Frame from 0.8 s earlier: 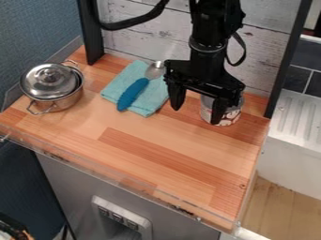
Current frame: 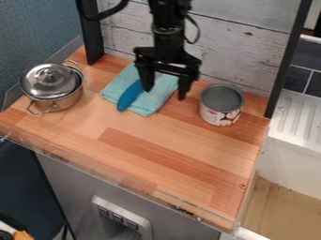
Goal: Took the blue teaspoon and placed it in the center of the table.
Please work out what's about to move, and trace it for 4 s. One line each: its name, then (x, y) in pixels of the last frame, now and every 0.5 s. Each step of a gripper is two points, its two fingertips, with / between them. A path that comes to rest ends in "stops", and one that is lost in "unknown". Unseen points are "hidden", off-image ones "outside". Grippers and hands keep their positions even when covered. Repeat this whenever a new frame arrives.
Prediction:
blue-handled spoon: (140, 86) (140, 86) (140, 86) (140, 86) (139, 87) (144, 94) (155, 105) (161, 120) (165, 133)
black robot gripper: (147, 91)/(182, 99) (135, 87)/(165, 97) (129, 88)/(156, 97) (127, 89)/(151, 97) (128, 90)/(146, 96) (136, 97)/(150, 102) (146, 108)/(161, 113) (151, 123)/(167, 130) (152, 135)/(171, 142)

